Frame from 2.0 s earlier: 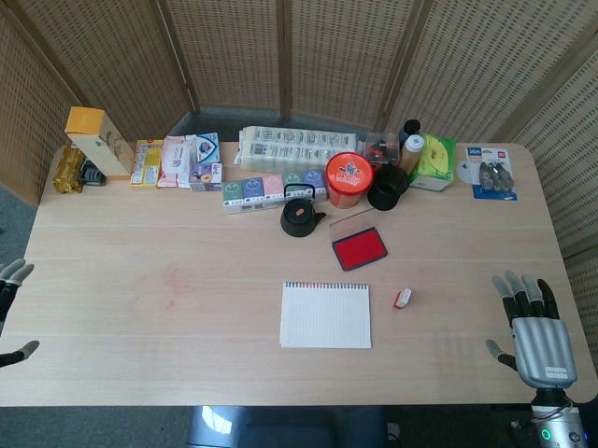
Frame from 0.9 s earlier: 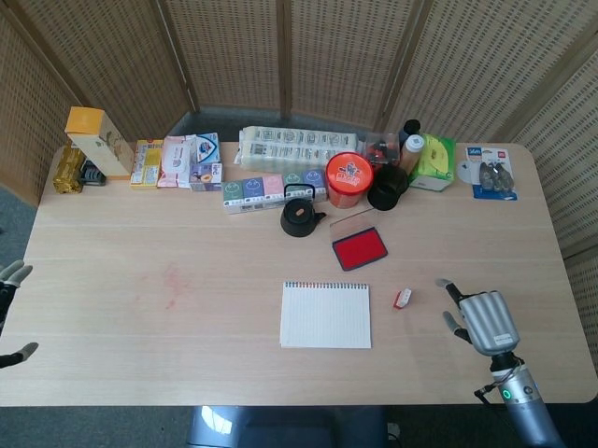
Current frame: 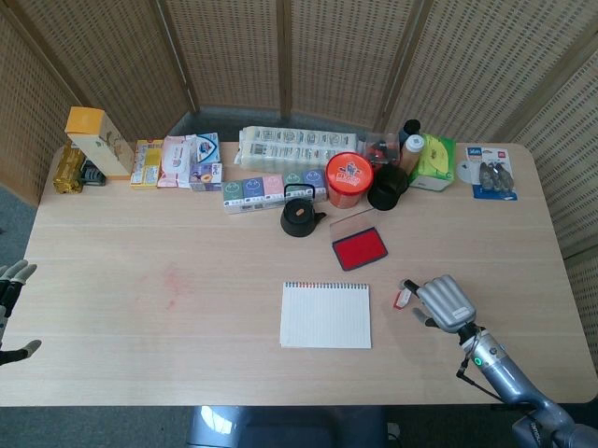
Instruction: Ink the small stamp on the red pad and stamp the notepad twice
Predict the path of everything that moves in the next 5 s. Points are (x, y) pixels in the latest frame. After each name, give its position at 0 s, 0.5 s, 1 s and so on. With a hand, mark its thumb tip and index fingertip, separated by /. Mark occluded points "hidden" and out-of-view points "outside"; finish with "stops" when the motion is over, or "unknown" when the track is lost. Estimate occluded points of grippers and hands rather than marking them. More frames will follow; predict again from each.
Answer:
right robot hand: (414, 310)/(401, 287) (415, 307)/(399, 287) (408, 303)/(392, 283) (403, 300)/(388, 278) (397, 298)/(383, 276) (397, 296)/(385, 273) (405, 299)/(395, 276) (407, 299)/(400, 279) (404, 297)/(399, 280) (401, 297)/(397, 284) (398, 296)/(395, 285)

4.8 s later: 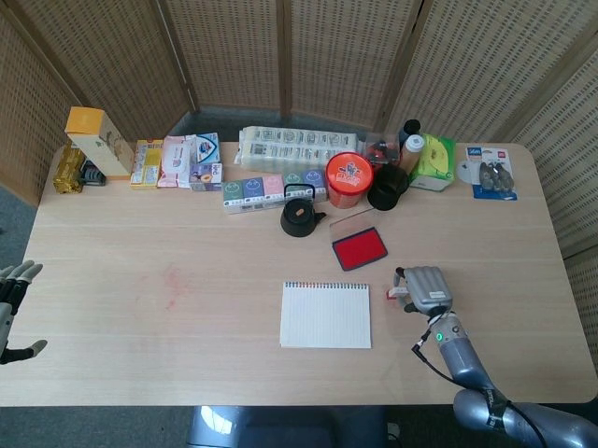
small red and white stamp: (397, 293) (397, 294) (396, 294) (390, 287) (374, 269) (358, 254) (352, 250) (352, 251) (353, 252) (351, 252) (345, 258)
right robot hand: (398, 296)/(395, 285) (397, 296)/(395, 286) (396, 296)/(395, 288) (389, 289)/(388, 281) (372, 271)/(371, 262) (355, 256)/(355, 248) (349, 252)/(348, 243) (349, 253)/(348, 244) (350, 254)/(350, 245) (350, 254)/(349, 245) (345, 260)/(344, 251)

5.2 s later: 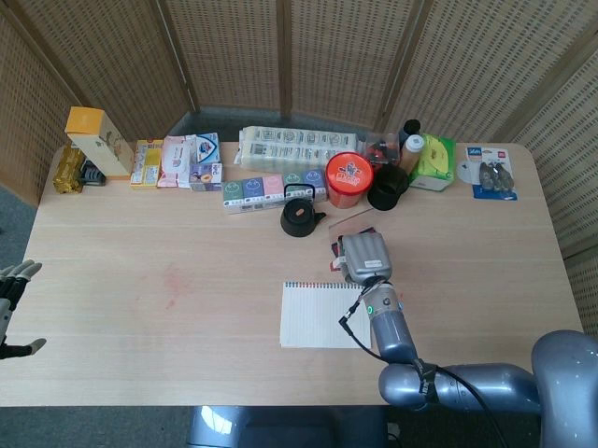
small red and white stamp: (341, 263) (321, 286) (312, 289) (310, 289) (305, 291) (305, 291) (305, 293) (305, 292) (305, 291) (307, 290) (314, 286)
right robot hand: (342, 265)/(341, 256) (320, 288)/(319, 279) (312, 290)/(311, 282) (310, 291)/(309, 283) (304, 293)/(303, 284) (303, 293)/(303, 284) (303, 295)/(302, 286) (304, 294)/(303, 286) (305, 294)/(304, 286) (307, 293)/(306, 284) (314, 289)/(313, 280)

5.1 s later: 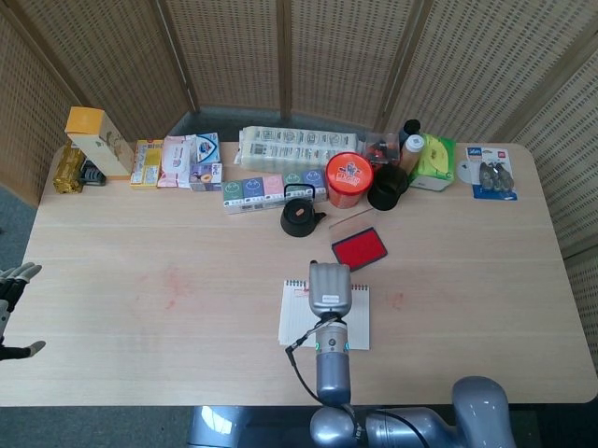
small red and white stamp: (316, 286) (329, 288) (331, 292) (330, 293) (330, 294) (329, 295) (327, 293) (342, 277) (384, 253) (404, 262) (414, 266)
right robot hand: (315, 288)/(314, 279) (328, 291)/(328, 281) (330, 295)/(329, 286) (330, 296)/(329, 287) (329, 297)/(328, 287) (329, 297)/(328, 289) (327, 295)/(326, 286) (341, 280)/(340, 271) (382, 256)/(380, 247) (406, 264)/(405, 255) (417, 268)/(417, 259)

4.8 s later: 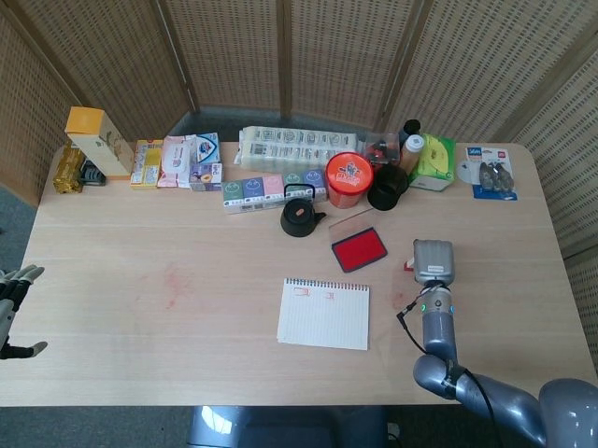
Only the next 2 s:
right robot hand: (417, 267)/(417, 259) (418, 270)/(417, 259) (420, 274)/(417, 255) (416, 275)/(408, 242) (437, 314)/(445, 261)

